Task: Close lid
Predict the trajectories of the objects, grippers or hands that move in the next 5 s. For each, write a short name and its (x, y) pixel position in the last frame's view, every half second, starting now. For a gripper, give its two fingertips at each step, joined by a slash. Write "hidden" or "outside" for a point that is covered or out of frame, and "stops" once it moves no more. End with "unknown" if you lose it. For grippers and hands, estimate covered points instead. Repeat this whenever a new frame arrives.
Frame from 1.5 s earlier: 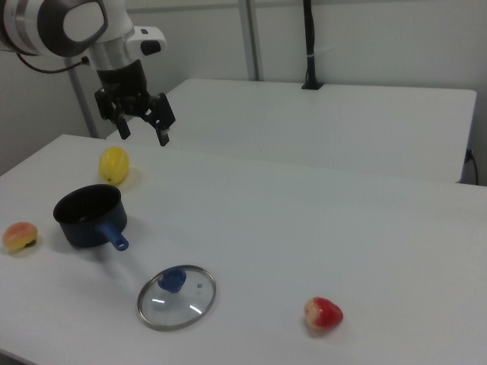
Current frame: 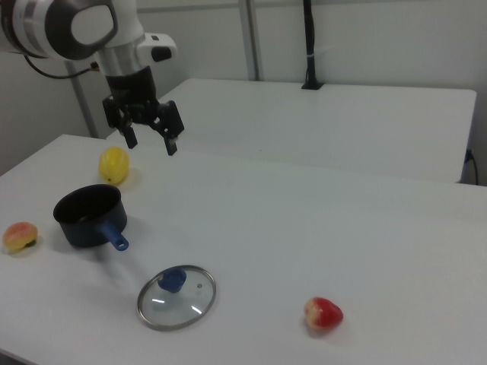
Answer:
glass lid with blue knob: (177, 297) (177, 297) (177, 297) (177, 297) (177, 297) (179, 289) (182, 270) (175, 212) (131, 199) (86, 187) (81, 194)
gripper: (172, 154)/(136, 148) (182, 206)/(146, 198) (186, 248)/(153, 238) (189, 272)/(157, 266) (189, 284)/(157, 282) (183, 288)/(162, 287) (191, 266)/(171, 265) (185, 210)/(164, 207) (128, 170)/(108, 166) (84, 178)/(71, 173) (77, 192)/(68, 185)

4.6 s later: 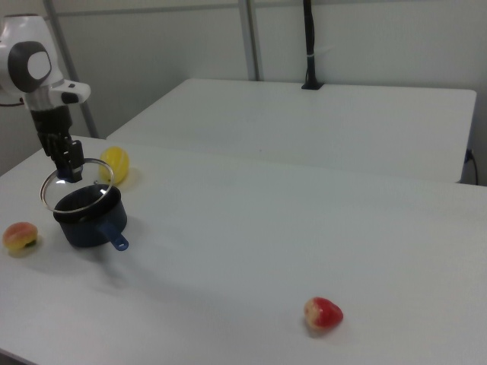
glass lid with blue knob: (77, 185) (82, 196) (81, 198) (81, 199) (80, 201) stops
gripper: (79, 181)/(66, 175) (81, 195)/(72, 187) (84, 197)/(75, 189) (81, 195)/(72, 187) (77, 198)/(69, 192) (77, 195)/(70, 189) (79, 195)/(71, 189) (78, 198)/(71, 192) (80, 197)/(68, 188) (80, 164)/(69, 153) (82, 149)/(62, 141)

